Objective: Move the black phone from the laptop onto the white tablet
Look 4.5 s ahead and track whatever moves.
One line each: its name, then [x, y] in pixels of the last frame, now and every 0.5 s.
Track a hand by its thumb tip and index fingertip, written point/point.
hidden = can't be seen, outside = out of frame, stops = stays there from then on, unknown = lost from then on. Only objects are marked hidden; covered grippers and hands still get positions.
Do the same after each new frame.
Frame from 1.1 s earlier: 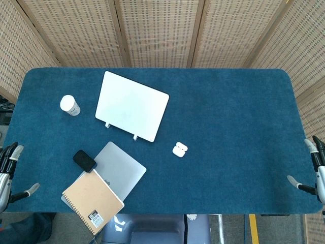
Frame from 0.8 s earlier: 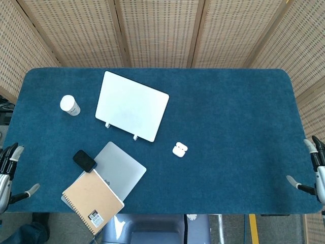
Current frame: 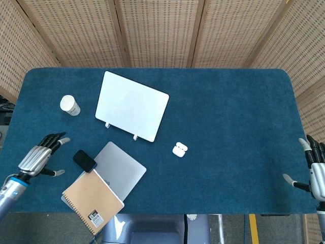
black phone: [84, 161] [85, 161] [86, 160] [86, 148] [87, 121] [105, 103] [115, 106] stops
left robot hand: [64, 171]/[70, 139] [80, 173]/[90, 147] [84, 172]/[95, 151] [87, 158]/[93, 142] [92, 130]/[93, 114] [110, 112]/[110, 97] [121, 114]/[121, 100] [123, 115]/[125, 91] [113, 118]/[114, 88] [87, 127]/[84, 94]
right robot hand: [283, 174]/[299, 139] [284, 174]/[300, 138] [285, 173]/[302, 137] [285, 173]/[302, 137] [285, 173]/[302, 137] [290, 171]/[308, 135] [292, 169]/[312, 134] [294, 168]/[314, 134] [292, 169]/[312, 134] [289, 172]/[308, 136]

